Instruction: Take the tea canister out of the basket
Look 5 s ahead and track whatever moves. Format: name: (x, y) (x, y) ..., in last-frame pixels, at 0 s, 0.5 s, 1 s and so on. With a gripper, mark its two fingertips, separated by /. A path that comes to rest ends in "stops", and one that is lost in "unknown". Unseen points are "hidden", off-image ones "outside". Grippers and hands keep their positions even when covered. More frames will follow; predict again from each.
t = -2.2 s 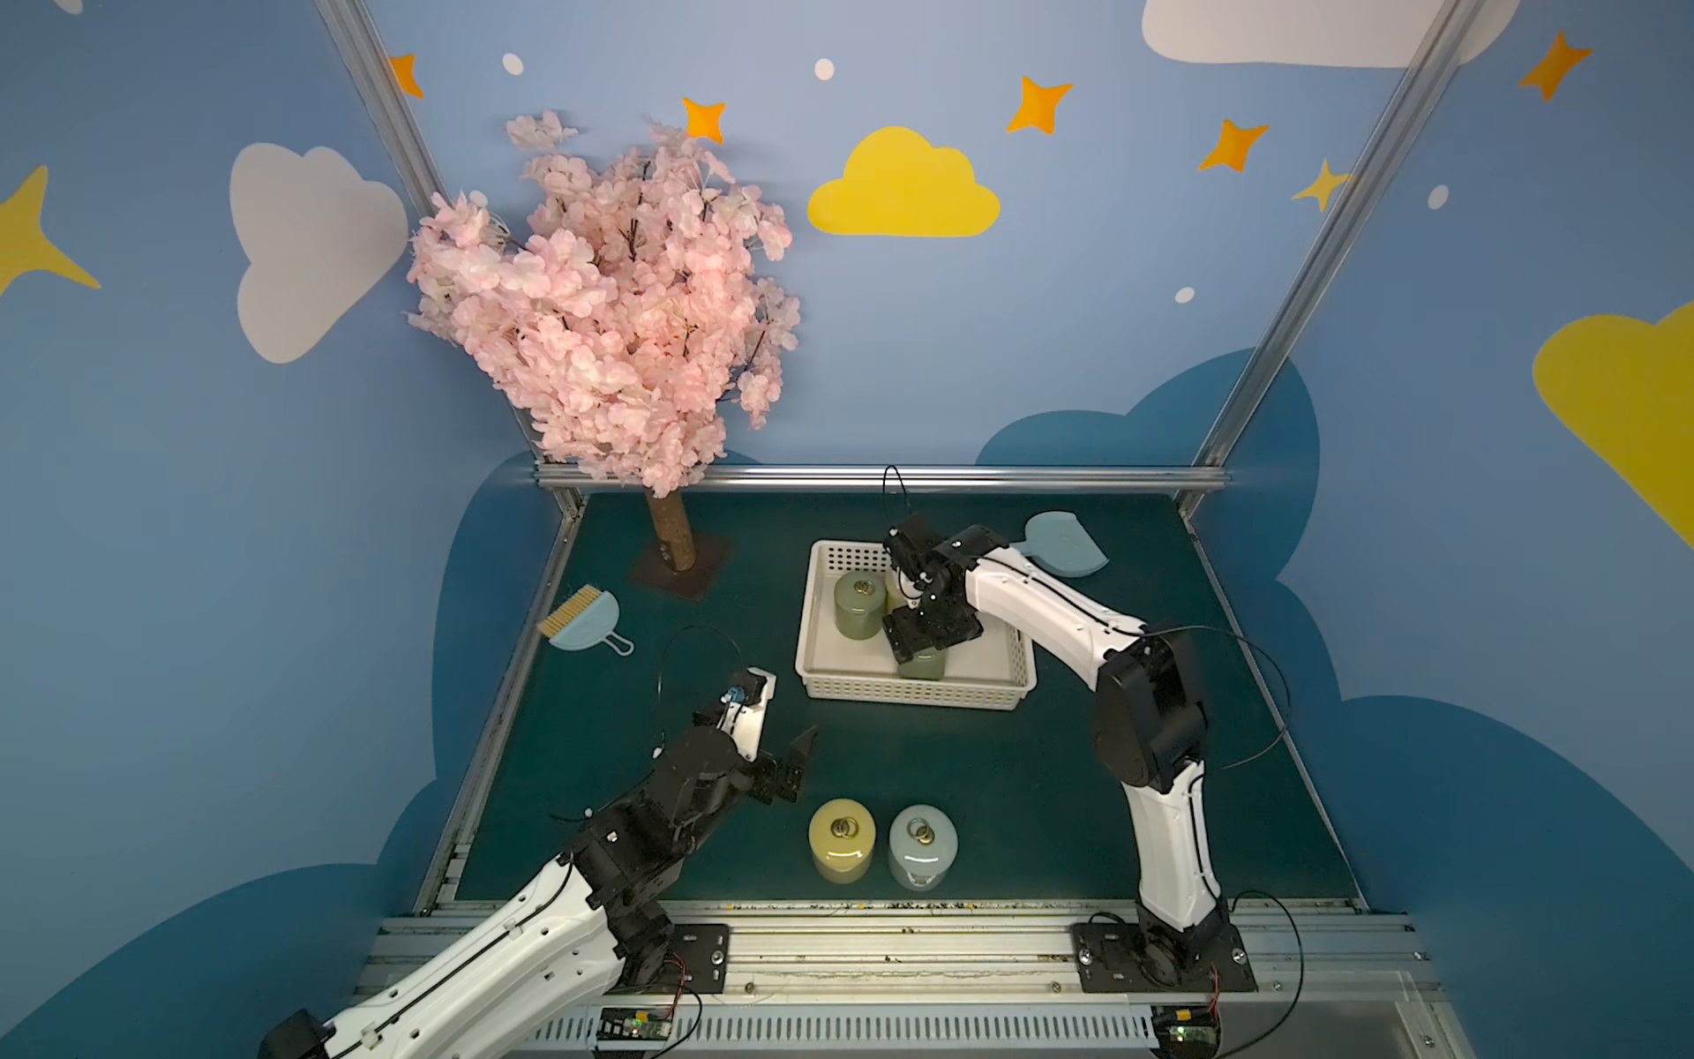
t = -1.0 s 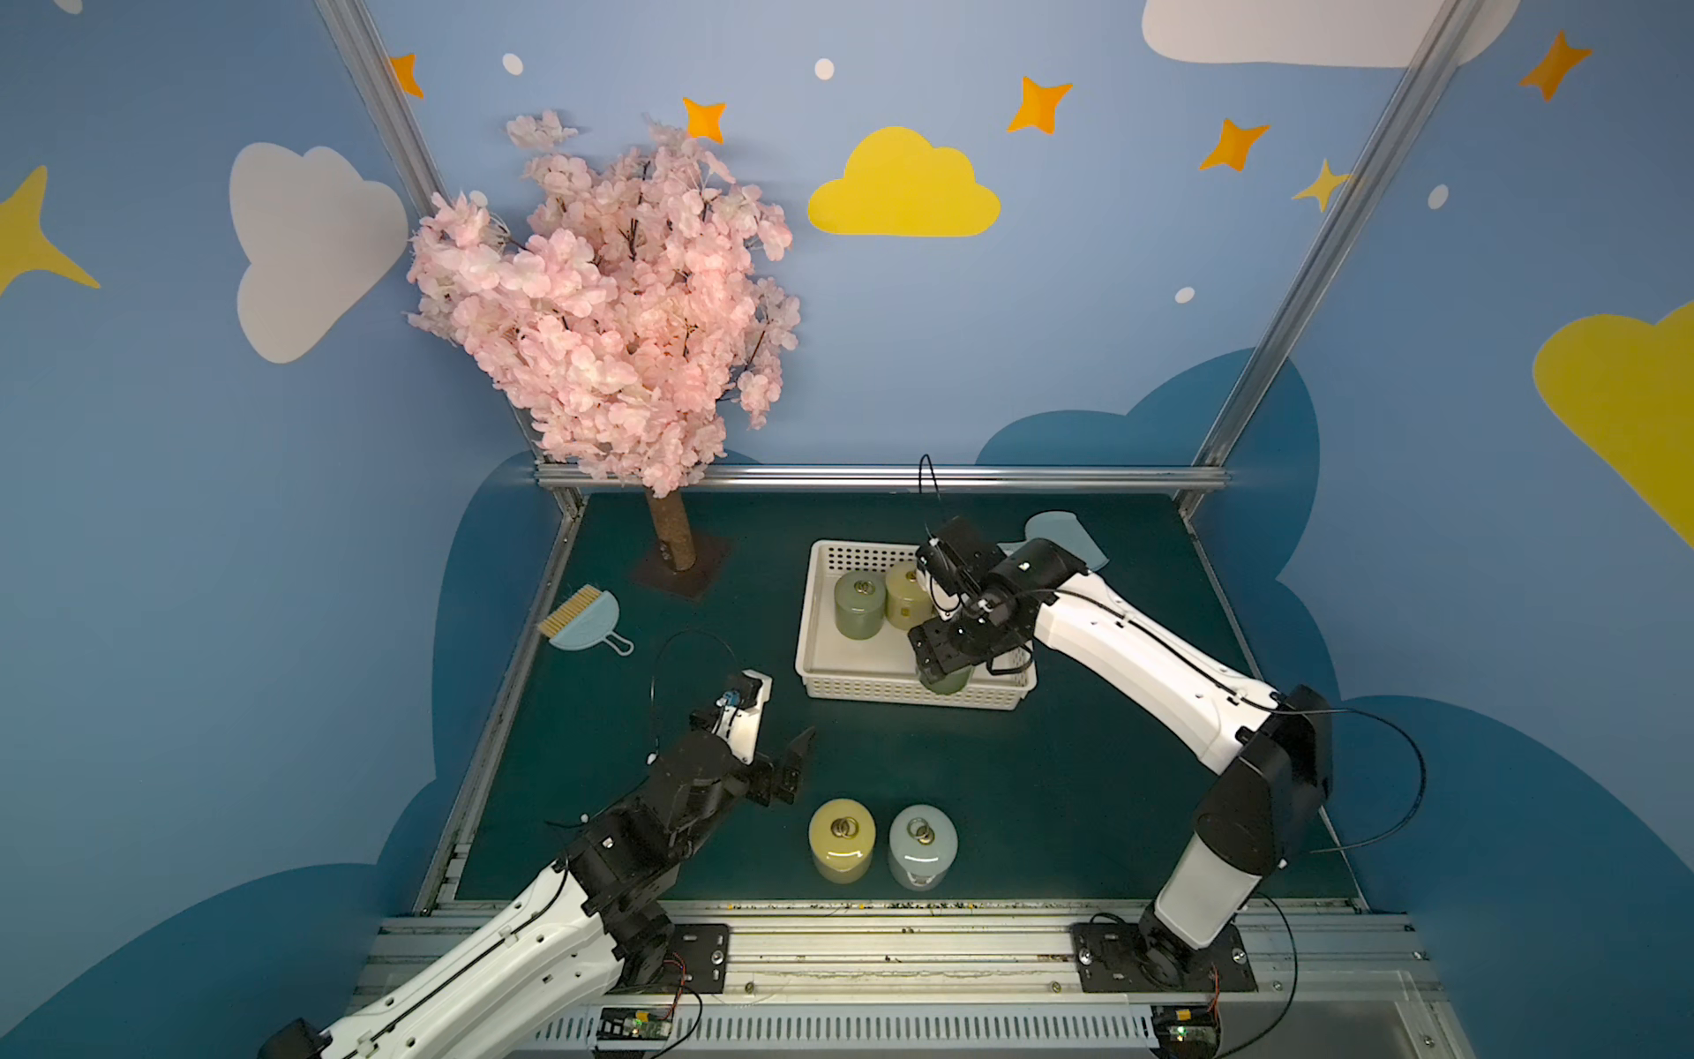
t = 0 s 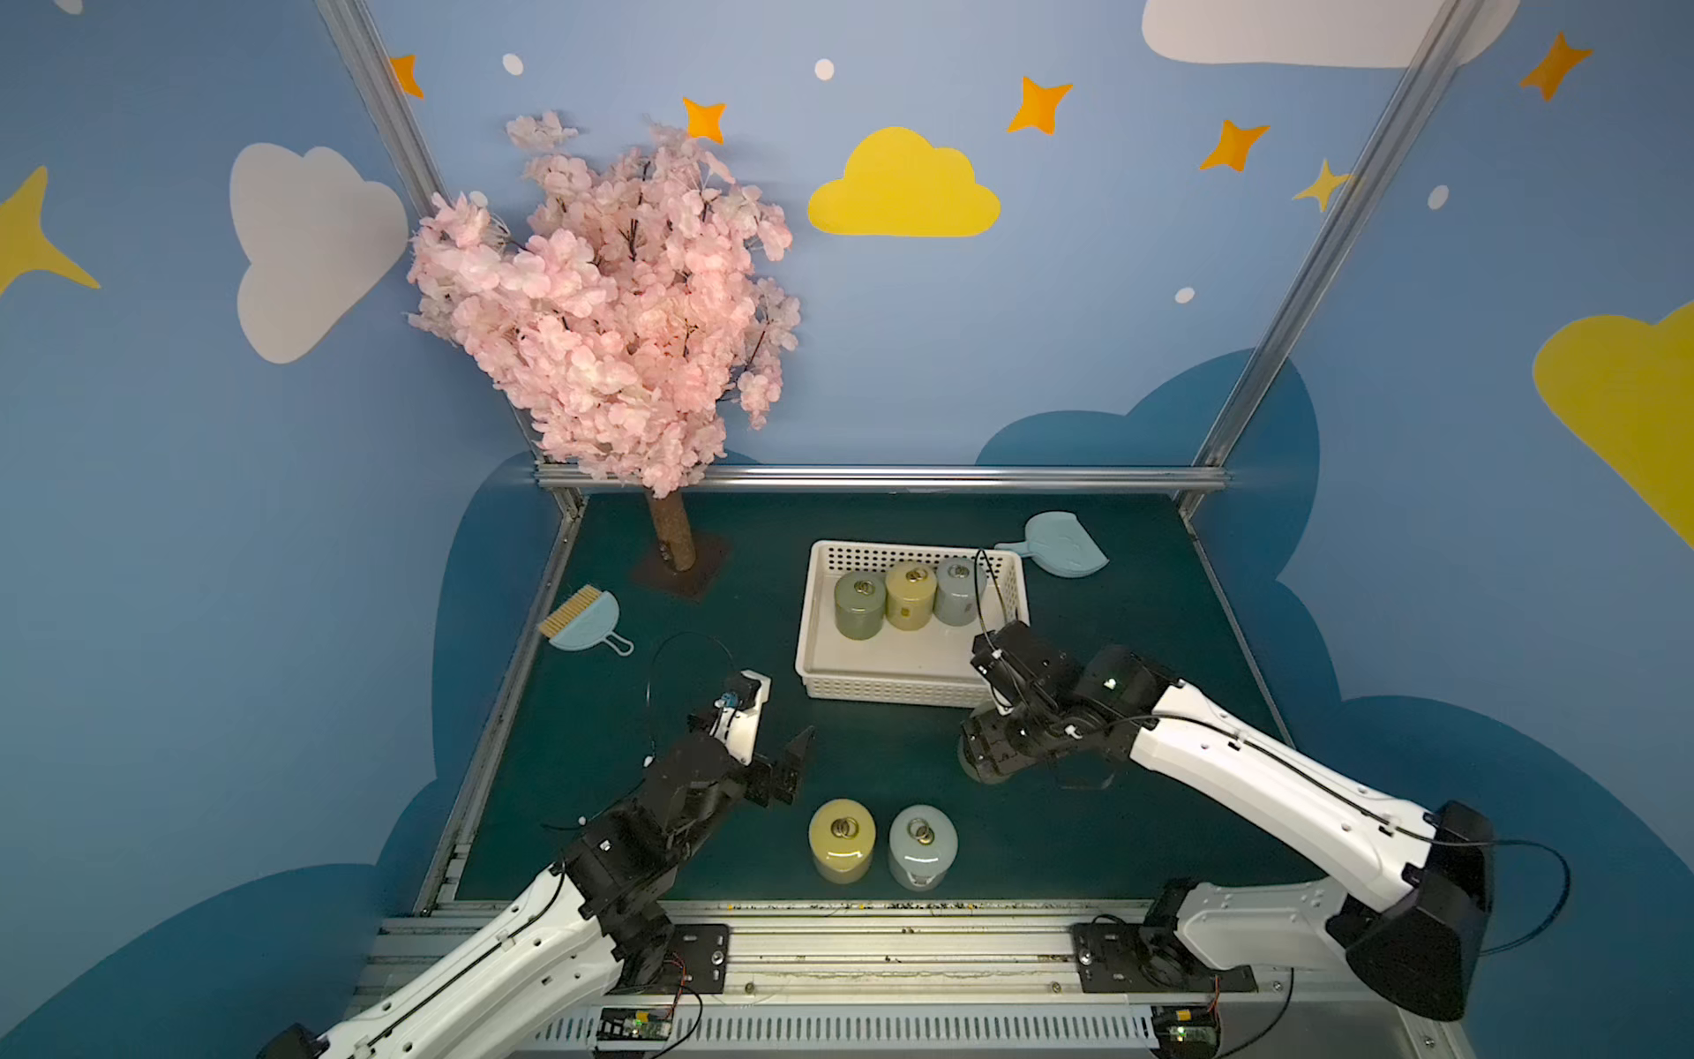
green tea canister: (990, 747) (998, 786) (1000, 826) (1000, 842) stops
right gripper: (969, 755)/(1014, 733) (979, 794)/(1024, 770) (979, 834)/(1027, 810) (977, 850)/(1024, 826) (975, 854)/(1024, 830) (970, 855)/(1026, 831) (974, 848)/(1031, 825) (995, 813)/(1037, 786) (1003, 738)/(1030, 710) (992, 675)/(1015, 647) (976, 631)/(999, 602)

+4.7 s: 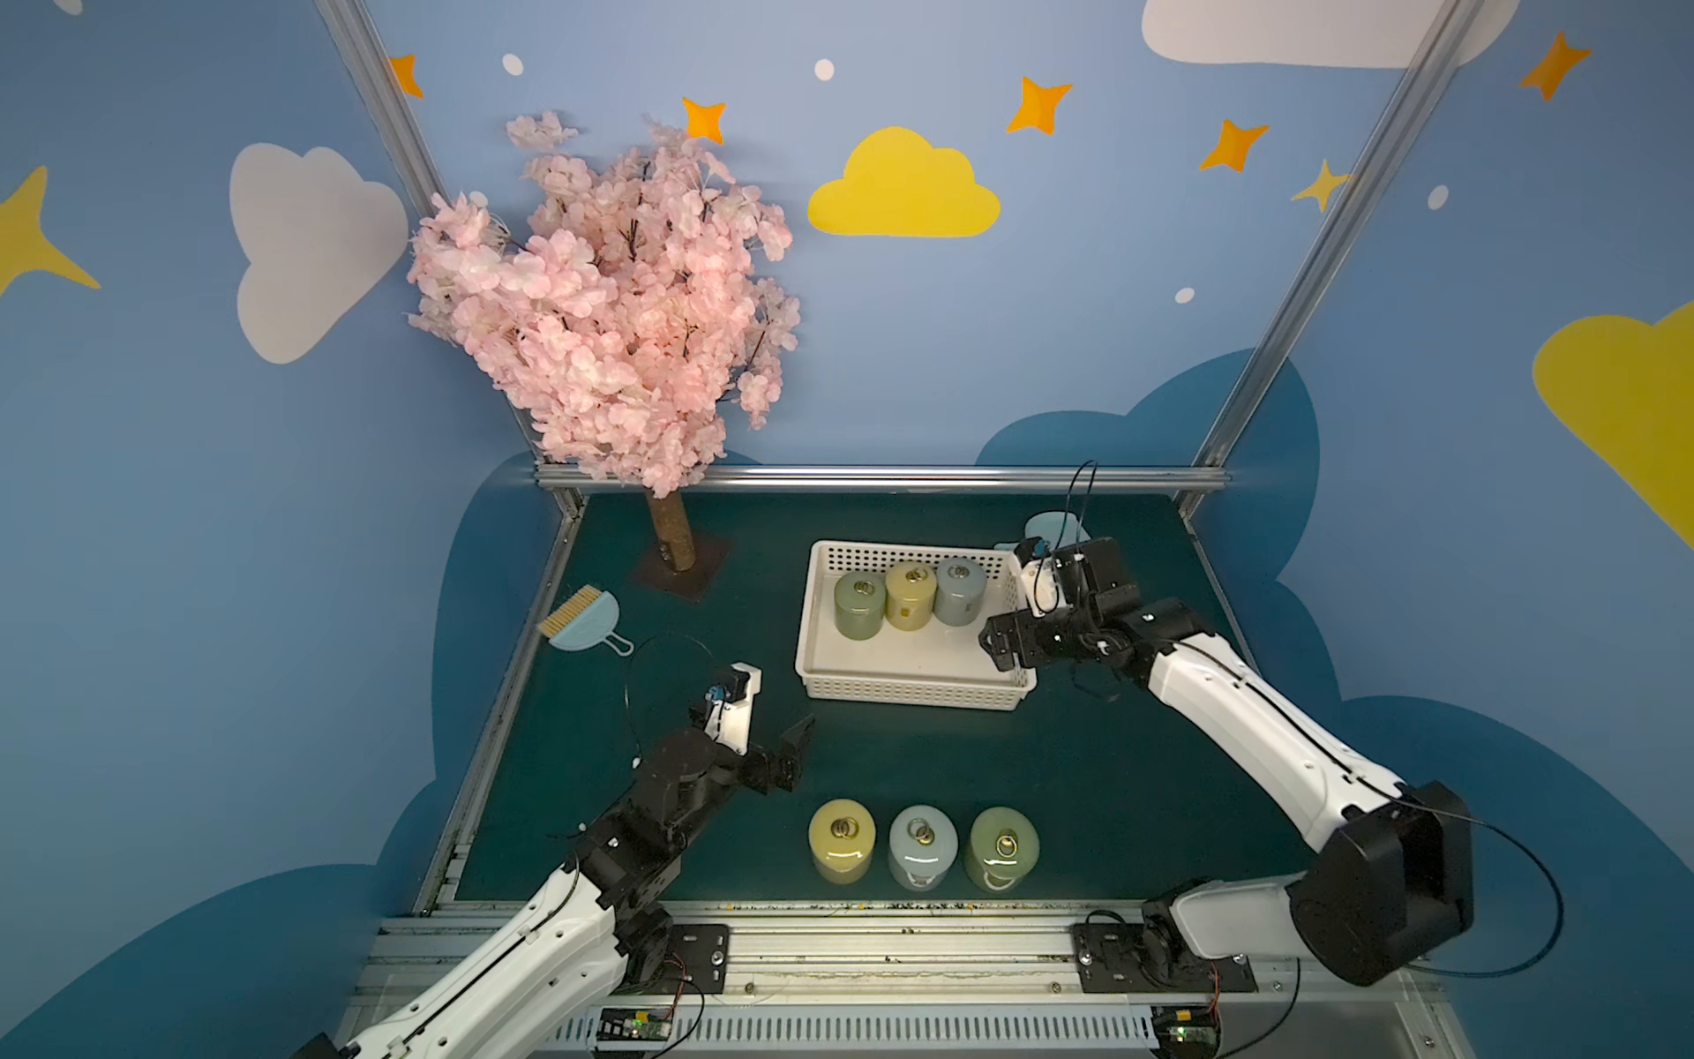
light blue tea canister: (958, 590) (958, 590) (958, 590) (958, 590) (958, 590) (959, 591) (966, 596) (973, 583) (978, 597) (979, 626) (989, 665)
right gripper: (987, 651)/(1008, 622) (968, 617)/(993, 588) (956, 602)/(984, 573) (948, 596)/(982, 572) (944, 592)/(982, 573) (943, 591)/(983, 575) (948, 592)/(990, 576) (955, 578)/(997, 562) (960, 591)/(1002, 573) (961, 627)/(1003, 607) (971, 672)/(1012, 649)

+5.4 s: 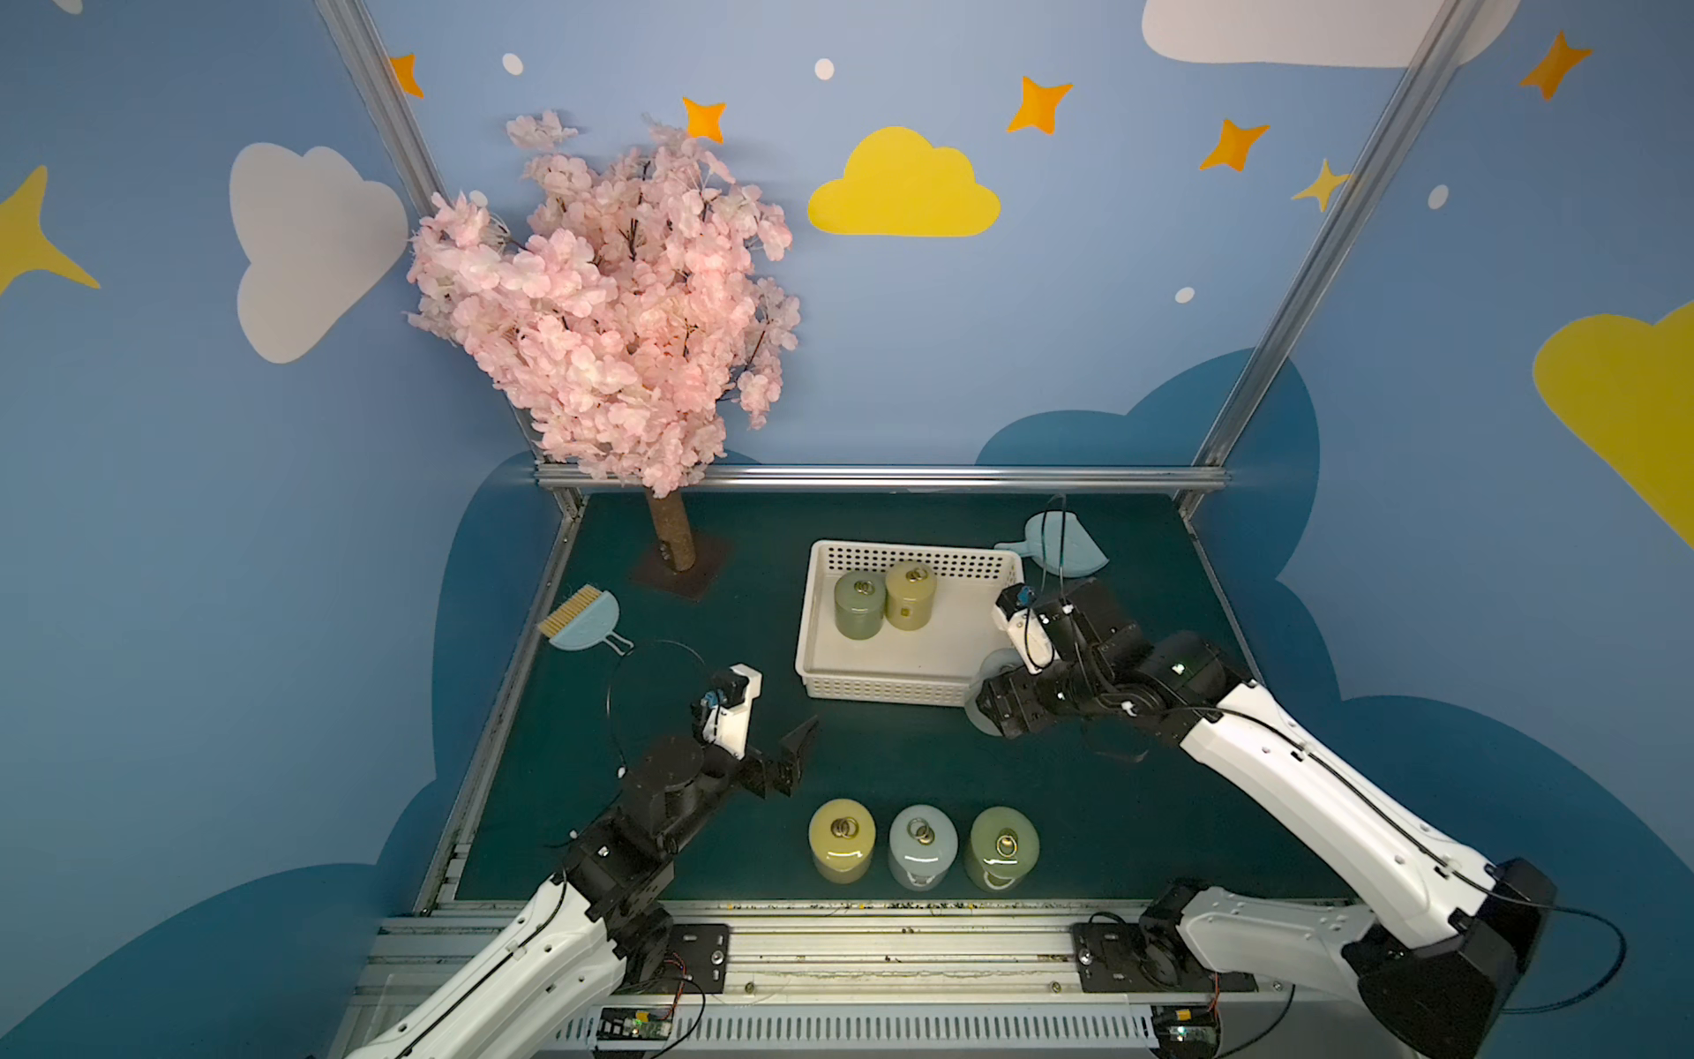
light blue tea canister: (998, 696) (988, 721) (986, 742) (987, 757) stops
left gripper: (818, 717)/(773, 702) (818, 717)/(773, 702) (818, 717)/(773, 702) (818, 717)/(773, 702) (818, 717)/(773, 702) (818, 717)/(773, 702) (820, 711)/(775, 695) (832, 688)/(787, 673) (857, 653)/(813, 643) (875, 622)/(833, 612) (886, 605)/(842, 594)
right gripper: (982, 710)/(1022, 683) (973, 734)/(1014, 708) (967, 752)/(1011, 727) (966, 762)/(1011, 740) (966, 769)/(1012, 748) (963, 770)/(1015, 749) (962, 768)/(1017, 746) (977, 751)/(1023, 726) (996, 723)/(1031, 696) stops

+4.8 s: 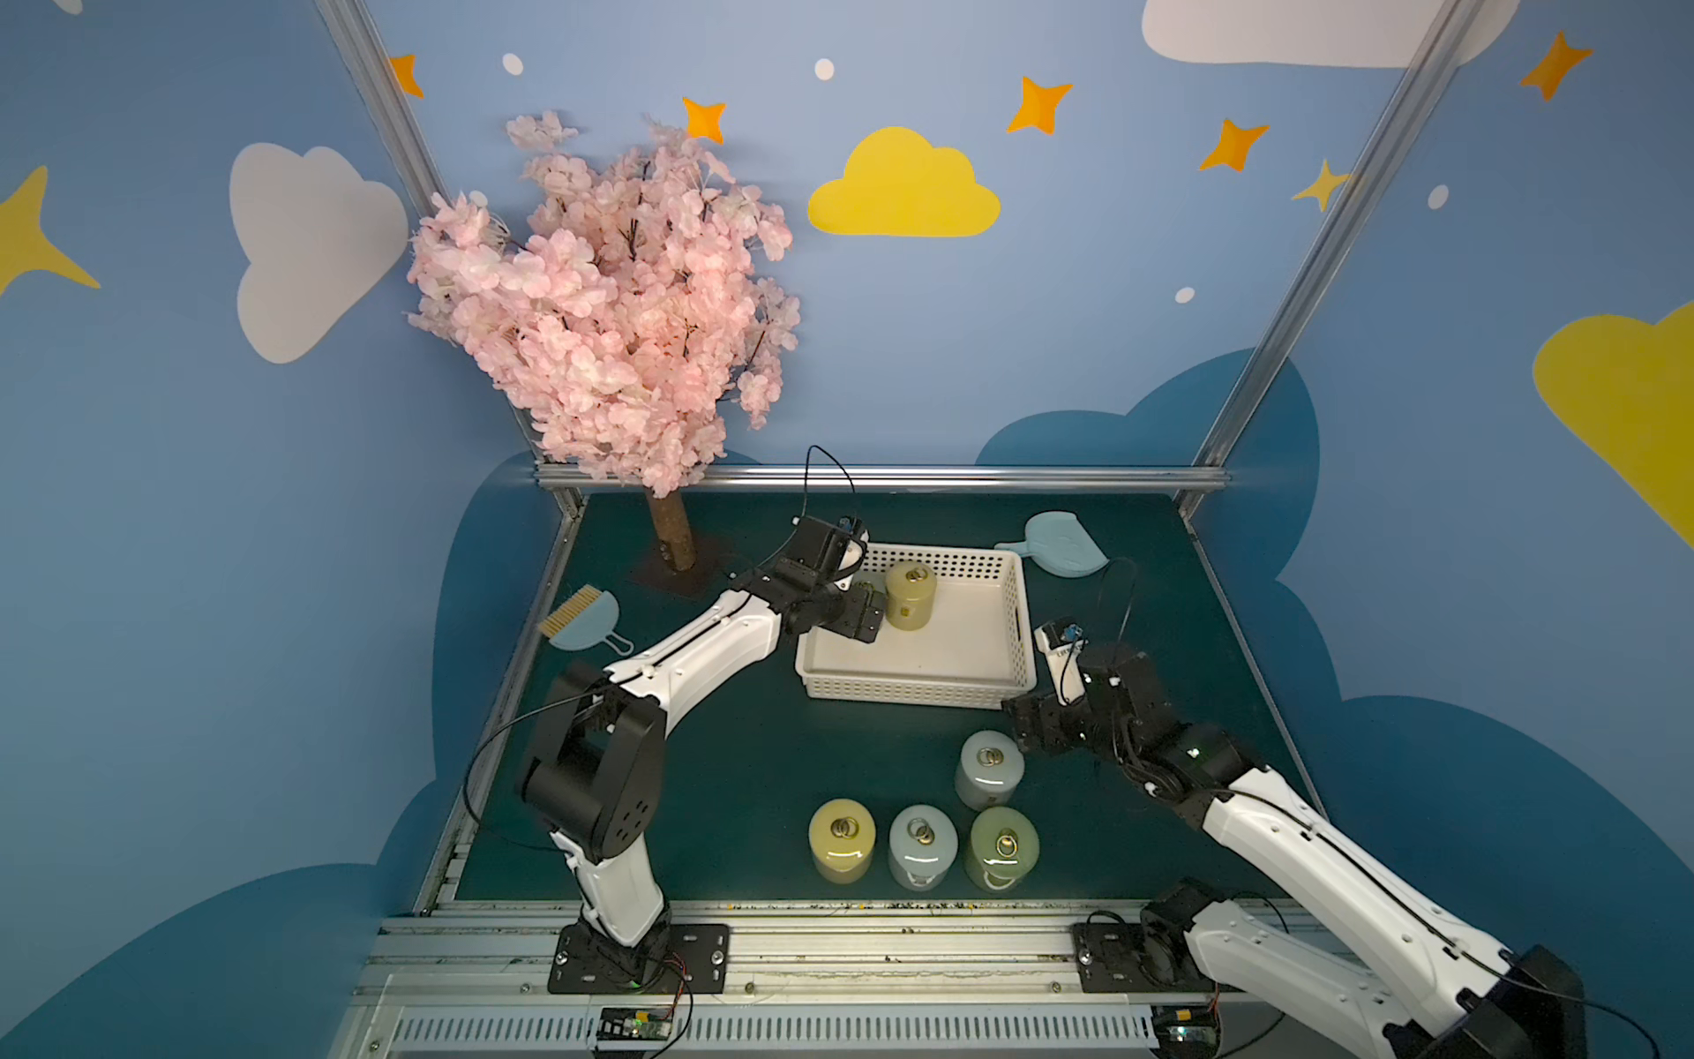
green tea canister: (860, 604) (860, 604) (860, 604) (857, 606) (855, 609) (853, 595) (850, 601) (852, 624) (863, 672) (886, 717) (908, 742)
left gripper: (884, 606)/(842, 596) (889, 604)/(842, 590) (892, 598)/(842, 585) (884, 604)/(836, 591) (882, 606)/(834, 593) (879, 590)/(831, 577) (879, 593)/(829, 580) (882, 620)/(831, 606) (895, 671)/(842, 654) (919, 721)/(865, 699) (942, 747)/(889, 723)

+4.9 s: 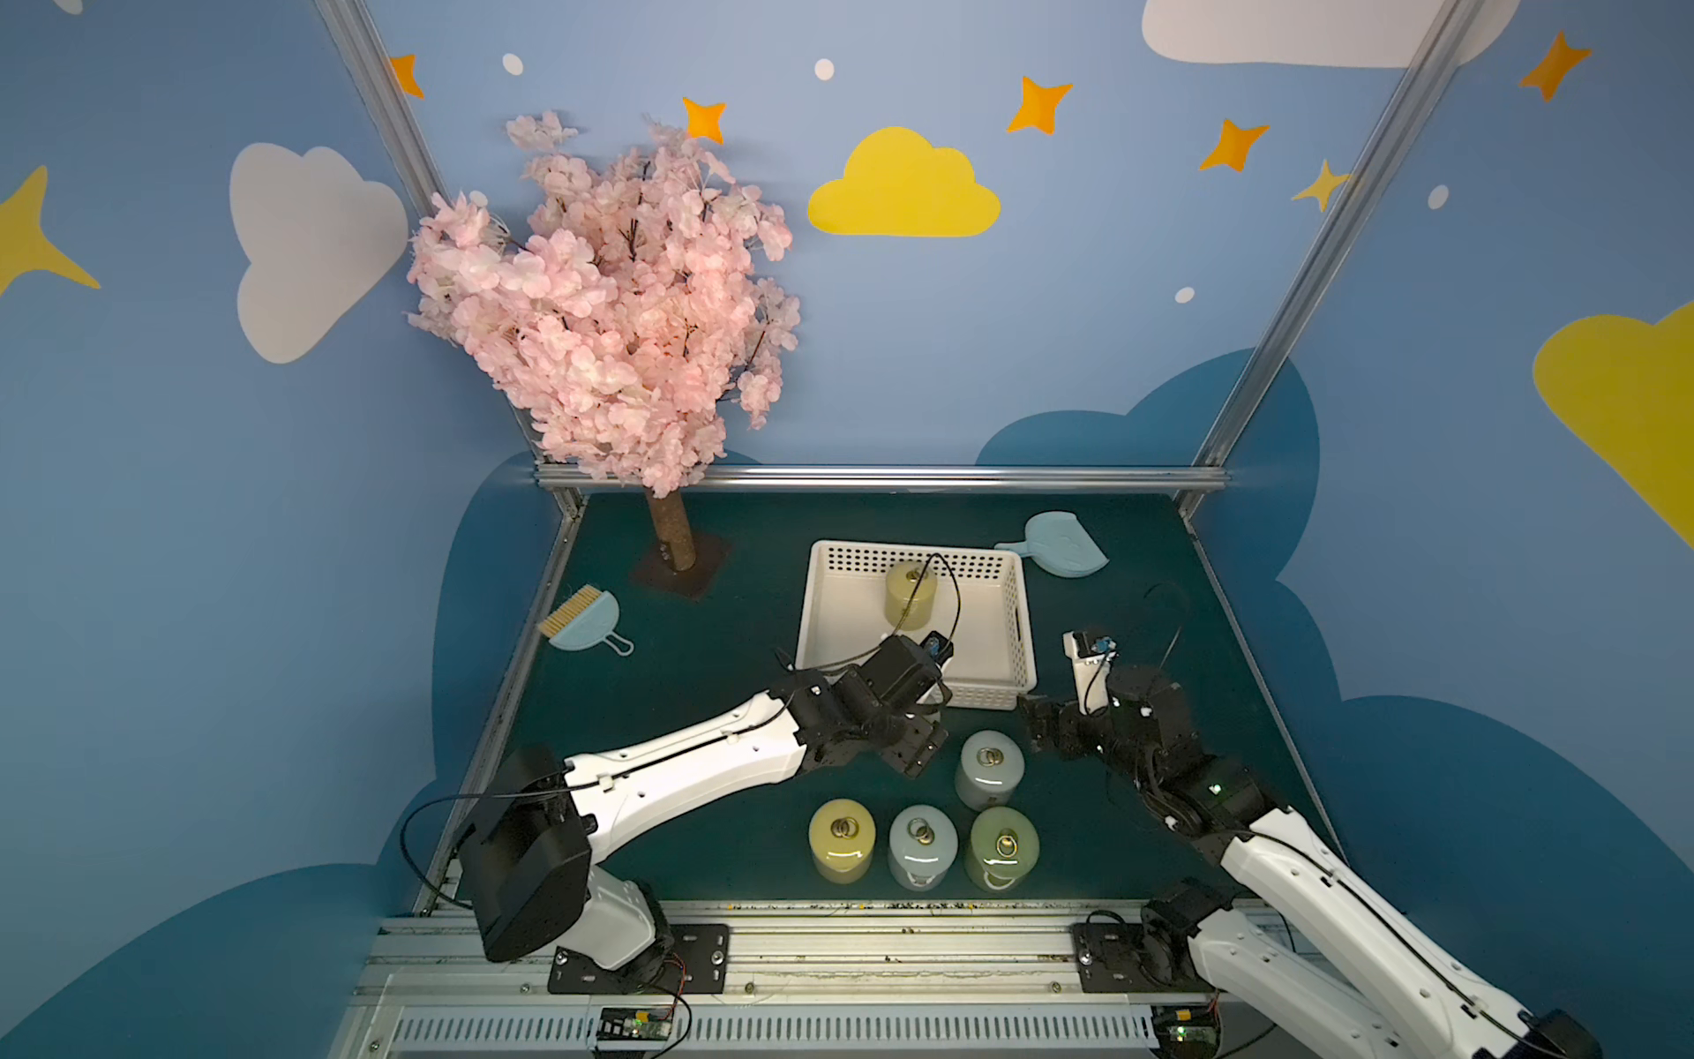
left gripper: (940, 744)/(887, 720) (953, 760)/(900, 736) (953, 764)/(900, 740) (953, 768)/(900, 744) (954, 769)/(898, 744) (956, 770)/(897, 743) (959, 758)/(896, 729) (929, 730)/(872, 704) (854, 717)/(805, 695) (823, 715)/(778, 696) (819, 715)/(776, 696)
right gripper: (1022, 717)/(1053, 696) (1022, 717)/(1053, 696) (1022, 717)/(1053, 696) (1022, 717)/(1053, 696) (1022, 717)/(1053, 696) (1022, 717)/(1053, 696) (1016, 719)/(1047, 695) (1004, 700)/(1033, 676) (975, 668)/(1004, 642) (932, 631)/(965, 605) (901, 606)/(944, 586)

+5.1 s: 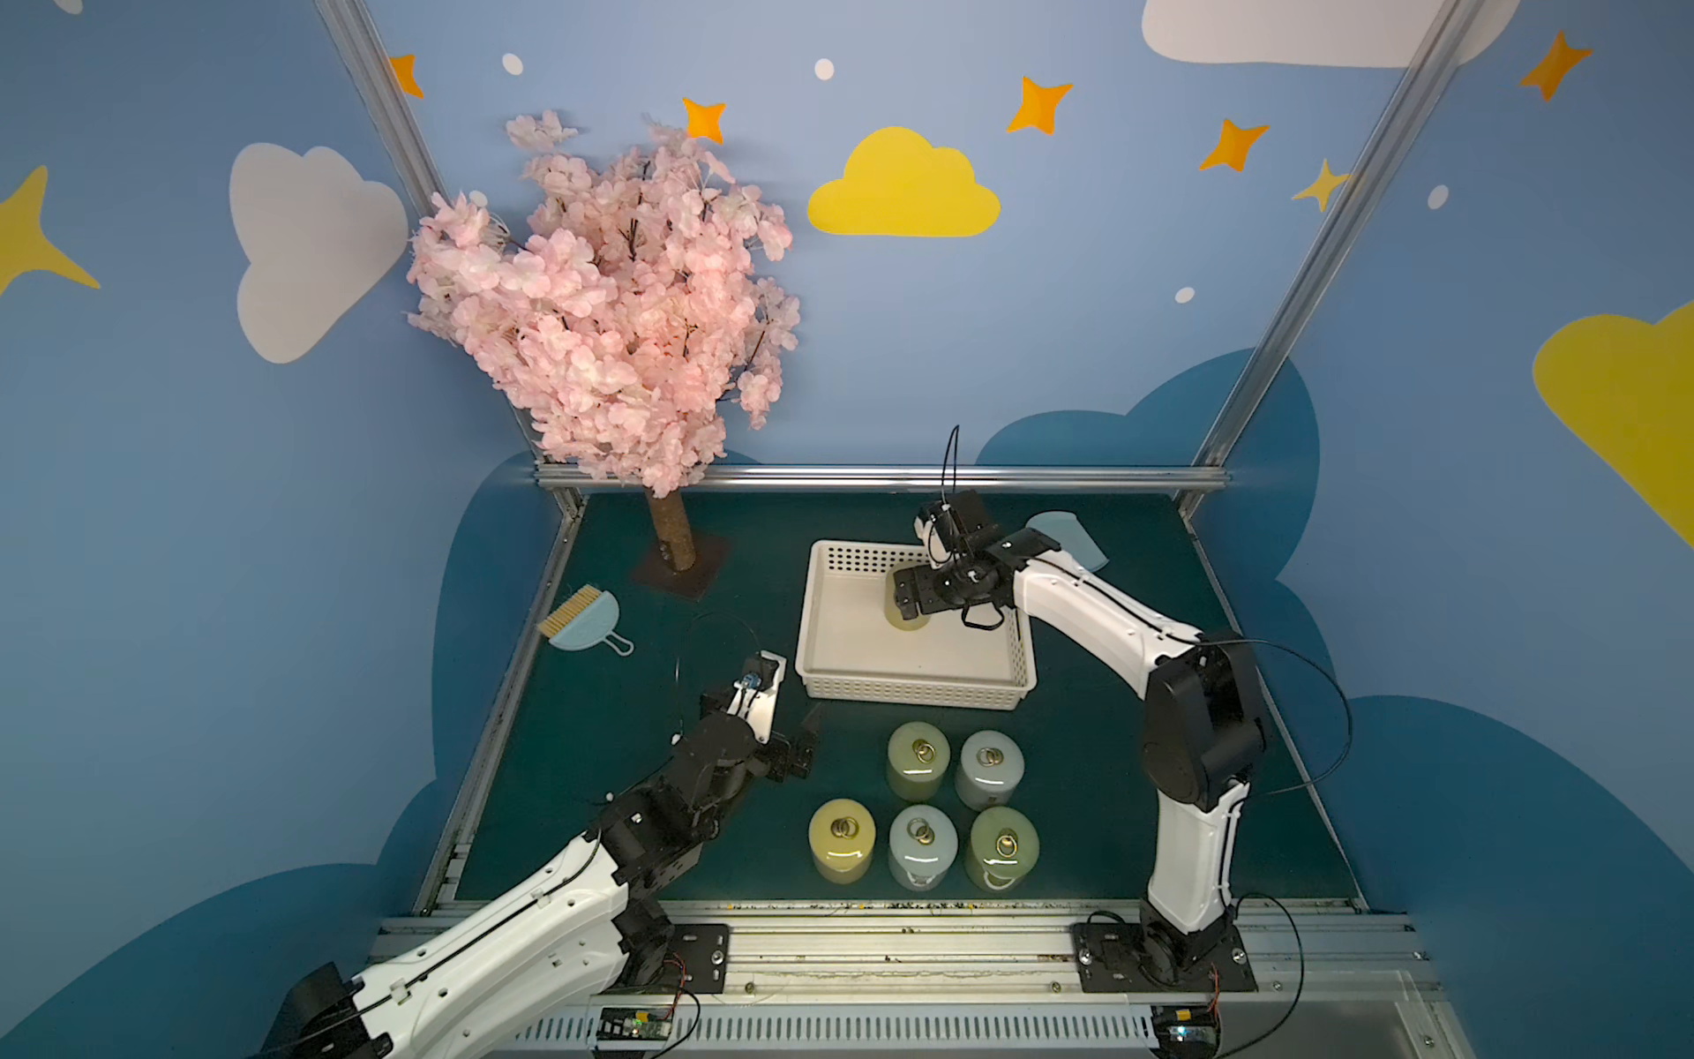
yellow tea canister: (911, 596) (911, 596) (911, 596) (911, 596) (911, 598) (915, 603) (919, 602) (921, 609) (918, 638) (900, 665) (870, 690)
left gripper: (818, 715)/(776, 696) (818, 715)/(776, 696) (818, 715)/(776, 696) (818, 715)/(776, 696) (818, 715)/(776, 696) (818, 715)/(776, 696) (817, 715)/(775, 696) (815, 715)/(773, 696) (797, 707)/(754, 699) (786, 704)/(744, 699) (778, 702)/(736, 699)
right gripper: (895, 601)/(940, 582) (887, 591)/(936, 578) (882, 590)/(934, 579) (883, 592)/(934, 580) (884, 593)/(934, 580) (890, 595)/(939, 584) (895, 594)/(943, 582) (897, 601)/(945, 588) (897, 638)/(945, 620) (881, 675)/(926, 651) (854, 705)/(897, 679)

